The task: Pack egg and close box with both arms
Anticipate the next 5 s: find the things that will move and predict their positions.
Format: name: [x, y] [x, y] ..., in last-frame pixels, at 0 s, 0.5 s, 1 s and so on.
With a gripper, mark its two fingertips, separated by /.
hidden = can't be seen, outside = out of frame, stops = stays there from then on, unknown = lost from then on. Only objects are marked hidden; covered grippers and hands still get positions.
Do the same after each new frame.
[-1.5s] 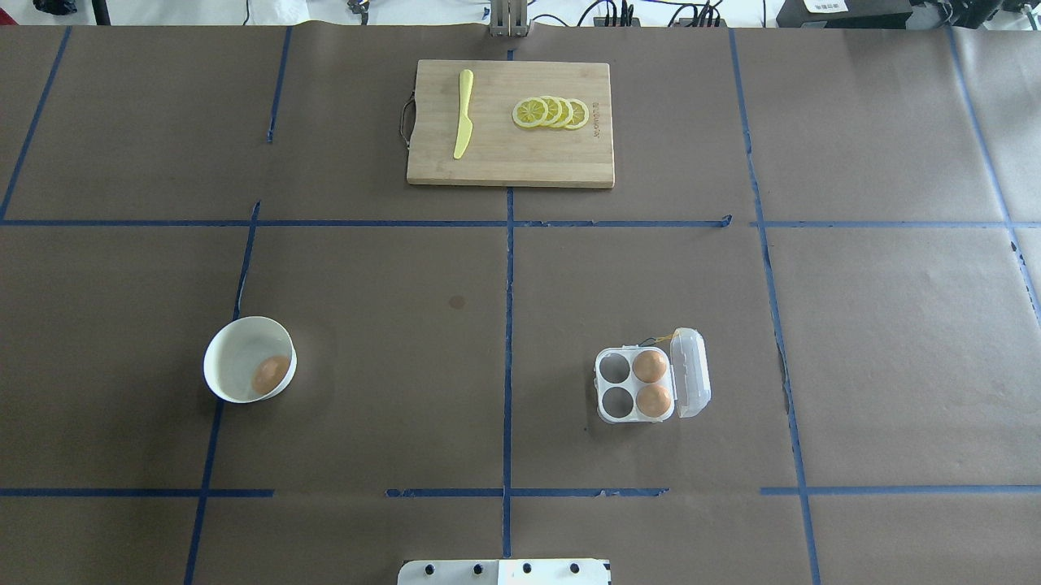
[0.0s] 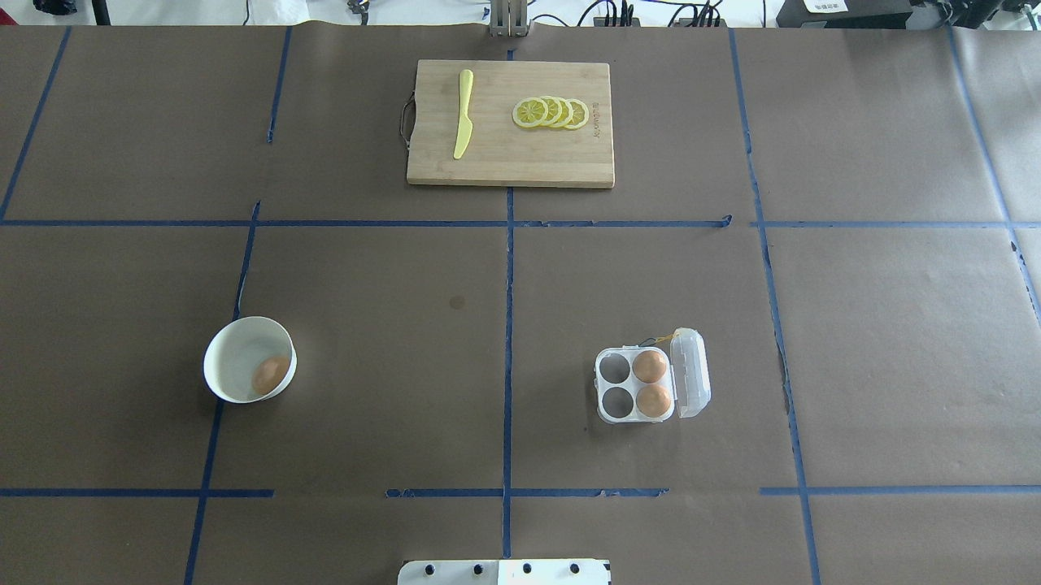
robot's left gripper: outside [42, 163]/[101, 174] [141, 258]/[204, 265] [201, 333]/[262, 333] [217, 354]/[272, 354] [221, 363]/[274, 364] [230, 364]/[280, 365] [231, 366]/[280, 367] [236, 370]/[284, 371] [238, 374]/[286, 375] [242, 377]/[284, 379]

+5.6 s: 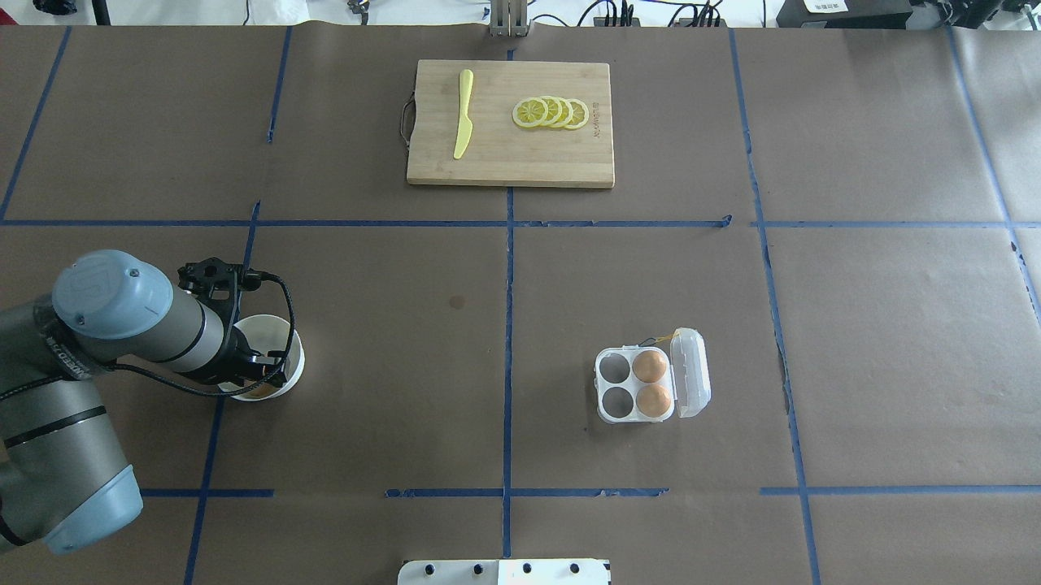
brown egg: [260, 380] [260, 373] [269, 346] [383, 285] [480, 289] [562, 317] [623, 341] [626, 351] [621, 358] [617, 364] [616, 366]
robot's left gripper: [247, 379]/[280, 380] [248, 372]/[280, 373] [248, 347]/[281, 348] [369, 281]/[400, 284] [498, 300]/[526, 309] [586, 338]/[613, 351] [608, 345]/[635, 358] [612, 358]/[639, 371] [603, 356]/[644, 376] [589, 331]/[642, 353] [520, 281]/[575, 297]

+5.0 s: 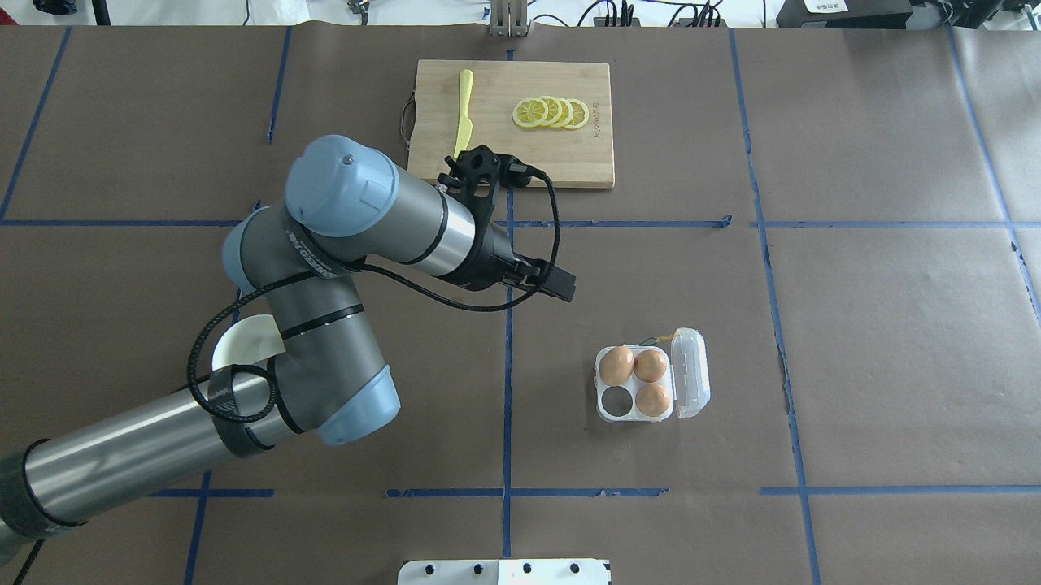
robot's left gripper: [516, 279]/[572, 295] [400, 197]/[463, 212] [253, 95]/[320, 117] [171, 48]/[239, 80] [142, 40]/[209, 77] [109, 46]/[173, 87] [33, 71]/[100, 108] outside outside outside outside
robot's right gripper: outside [952, 209]/[1013, 212] [826, 267]/[868, 273] [791, 336]/[791, 336] [713, 381]/[713, 381] [590, 385]/[590, 385] [530, 351]/[545, 352] [598, 242]/[663, 243] [827, 183]/[891, 166] outside outside

